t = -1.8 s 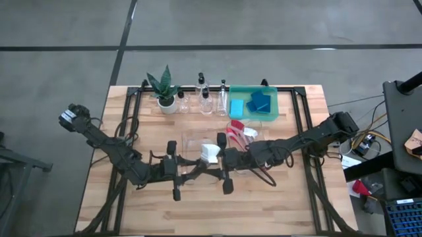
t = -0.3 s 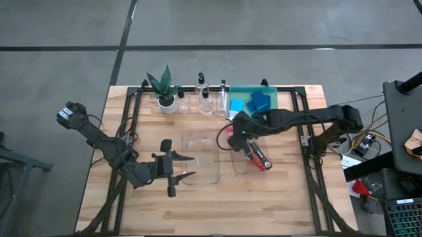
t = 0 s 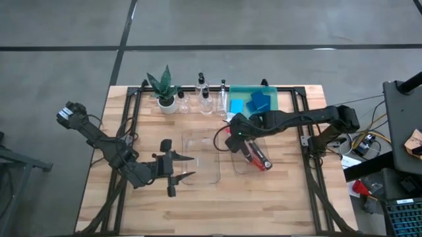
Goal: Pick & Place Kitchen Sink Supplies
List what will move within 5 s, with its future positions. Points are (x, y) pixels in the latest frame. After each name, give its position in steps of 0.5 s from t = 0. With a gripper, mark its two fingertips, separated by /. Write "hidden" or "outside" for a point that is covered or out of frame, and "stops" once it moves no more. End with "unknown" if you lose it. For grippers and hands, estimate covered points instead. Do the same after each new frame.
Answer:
black-handled dish brush: (240, 138) (239, 140) (238, 145) stops
robot's left gripper: (193, 159)/(195, 171) (193, 159)/(195, 171) (192, 155)/(195, 167) (194, 135)/(199, 144) (182, 112)/(191, 120) (181, 110)/(190, 118) (176, 105)/(186, 112) (175, 95)/(185, 102) (175, 91)/(185, 97) (178, 89)/(188, 95) (182, 90)/(186, 92)
robot's right gripper: (233, 137)/(237, 133) (233, 141)/(237, 137) (231, 147)/(238, 139) (232, 153)/(239, 141) (238, 152)/(244, 139) (247, 153)/(251, 143) (257, 156)/(258, 145) stops

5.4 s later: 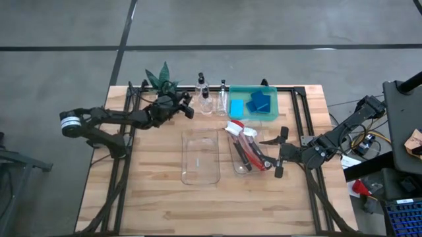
small clear pump bottle: (187, 103) (193, 112) (195, 136) (199, 157) (205, 165) (206, 167) stops
robot's left gripper: (187, 92)/(191, 95) (186, 100)/(190, 103) (190, 123)/(192, 128) (201, 151)/(201, 157) (212, 158)/(212, 164) (214, 162)/(214, 170) (212, 161)/(212, 173) (205, 148)/(205, 161) (199, 106)/(204, 116) (196, 93)/(204, 102) (200, 88)/(207, 97)

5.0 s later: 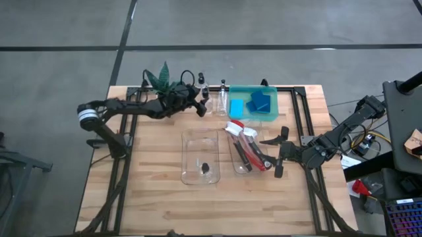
round clear pump bottle: (206, 103) (206, 103) (206, 101) (203, 100) (202, 117) (206, 141) (207, 146) (208, 151) stops
robot's left gripper: (200, 88)/(207, 97) (204, 87)/(210, 94) (205, 88)/(208, 92) (198, 83)/(201, 88) (200, 103)/(201, 109) (208, 129)/(209, 135) (214, 137)/(214, 144) (213, 138)/(214, 145) (211, 125)/(213, 137) (198, 90)/(204, 99) (196, 84)/(202, 92)

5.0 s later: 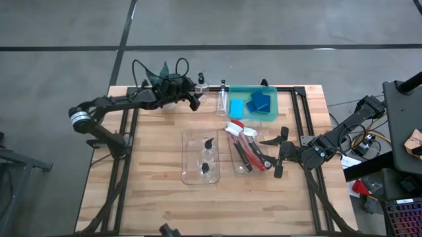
small clear pump bottle: (204, 169) (204, 169) (204, 169) (204, 169) (204, 169) (204, 169) (204, 169) (206, 169) (208, 170) (211, 170) (214, 172)
wide clear pump bottle: (202, 89) (202, 89) (202, 89) (202, 89) (202, 88) (206, 85) (202, 95) (199, 124) (196, 152) (197, 166) (198, 168)
robot's left gripper: (196, 84)/(202, 92) (197, 79)/(203, 87) (199, 77)/(206, 85) (199, 74)/(206, 81) (201, 76)/(205, 79) (203, 74)/(207, 78) (199, 82)/(201, 87) (192, 117)/(193, 123) (195, 144)/(196, 151) (200, 154)/(202, 160) (203, 157)/(205, 163)

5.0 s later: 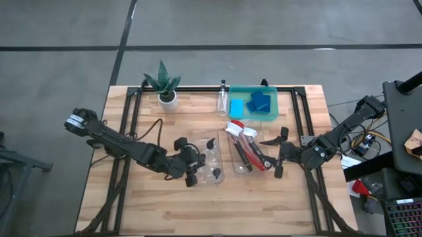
robot's left gripper: (203, 157)/(205, 163) (201, 159)/(203, 169) (195, 132)/(199, 140) (202, 84)/(208, 88) (210, 72)/(218, 76) (215, 74)/(225, 78) (215, 78)/(224, 82) (215, 82)/(224, 86) (214, 83)/(224, 86) (214, 84)/(222, 87) (214, 88)/(219, 89)

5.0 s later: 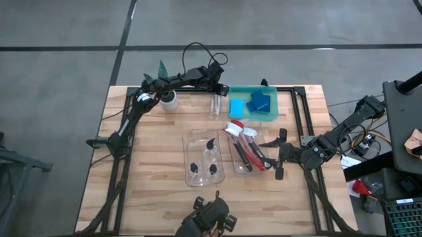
tall slim clear bottle: (216, 103) (213, 104) (210, 106) (208, 107) (207, 109) (205, 110) (202, 113) (198, 118) (194, 123) (191, 129) (189, 135)
robot's left gripper: (214, 88)/(219, 89) (216, 89)/(219, 90) (219, 91)/(219, 91) (215, 92)/(220, 98) (213, 97)/(218, 104) (213, 102)/(215, 106) (212, 102)/(214, 106) (216, 89)/(218, 93) (209, 96)/(210, 101) (194, 117)/(194, 123) (194, 123)/(194, 128)

